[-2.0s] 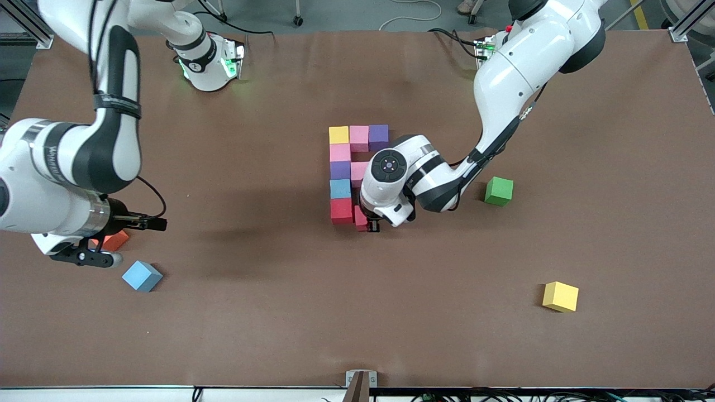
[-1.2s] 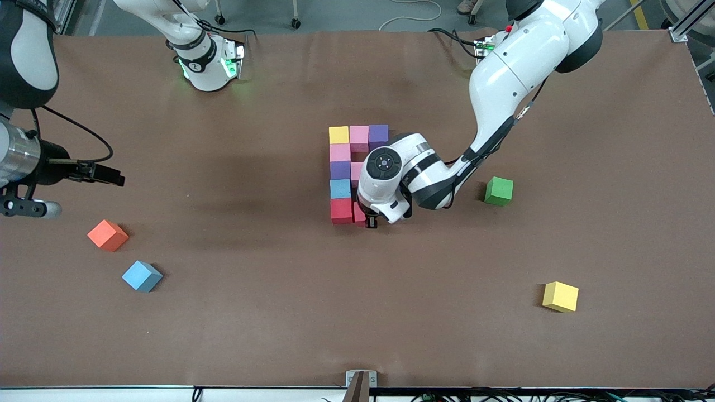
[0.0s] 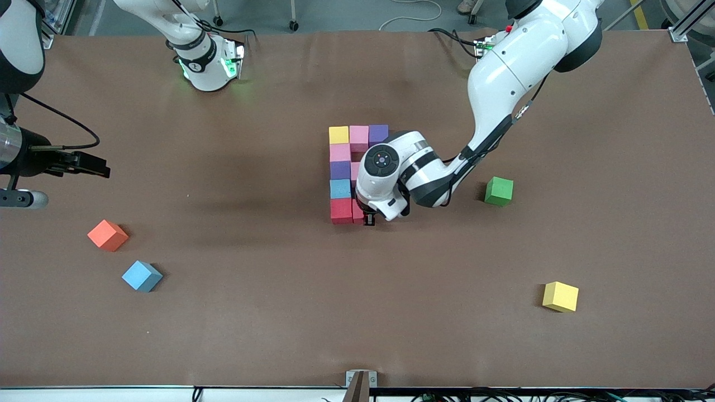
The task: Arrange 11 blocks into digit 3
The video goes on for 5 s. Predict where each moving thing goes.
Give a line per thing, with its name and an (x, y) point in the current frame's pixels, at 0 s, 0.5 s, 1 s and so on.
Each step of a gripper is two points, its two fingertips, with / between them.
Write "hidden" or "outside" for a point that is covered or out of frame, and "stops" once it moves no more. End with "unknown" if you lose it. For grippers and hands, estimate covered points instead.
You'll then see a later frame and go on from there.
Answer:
robot's left gripper: (367, 219)/(367, 202) (365, 217)/(365, 201) (365, 217)/(365, 200) (363, 220)/(365, 193) (369, 218)/(371, 189) (423, 242)/(432, 211) (501, 269)/(519, 241) (546, 276)/(575, 262) (561, 280)/(596, 280) (573, 284)/(606, 294) (559, 297)/(593, 311)
robot's right gripper: (65, 172)/(107, 173) (65, 171)/(108, 172) (63, 170)/(106, 171) (50, 157)/(94, 158) (48, 145)/(93, 146) (33, 110)/(80, 110) (18, 96)/(67, 97) (16, 112)/(66, 113) (28, 115)/(76, 115) stops

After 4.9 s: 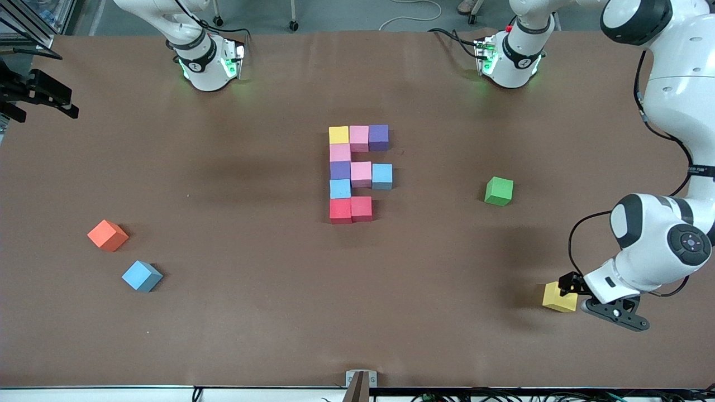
yellow cube: (560, 296) (560, 296) (560, 296) (559, 295) (559, 283) (554, 267) (533, 248) (473, 236) (434, 230) (407, 224) (393, 216)
robot's left gripper: (564, 293)/(599, 306) (548, 302)/(581, 315) (551, 301)/(583, 314) (550, 301)/(572, 309) (552, 290)/(571, 294) (550, 278)/(570, 278) (533, 264)/(550, 254) (480, 253)/(491, 236) (441, 244)/(445, 225) (412, 233)/(412, 215) (401, 223)/(400, 206)

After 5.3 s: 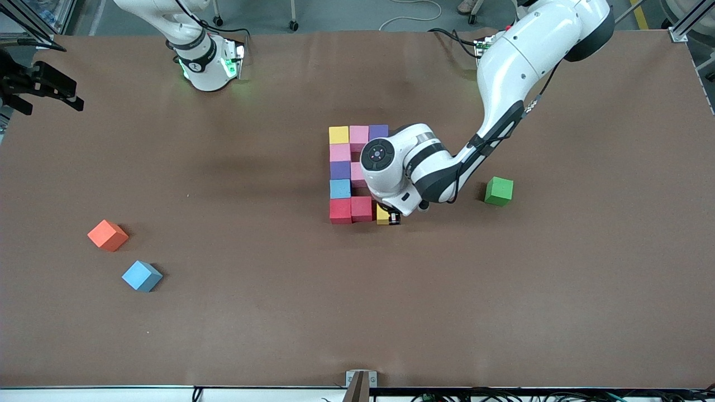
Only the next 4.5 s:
robot's left gripper: (397, 219)/(395, 203) (394, 217)/(392, 201) (390, 216)/(389, 199) (389, 219)/(388, 193) (388, 221)/(386, 193) (394, 225)/(397, 195) (434, 245)/(455, 218) (484, 242)/(515, 218) (578, 214)/(619, 198) (623, 151)/(672, 147)

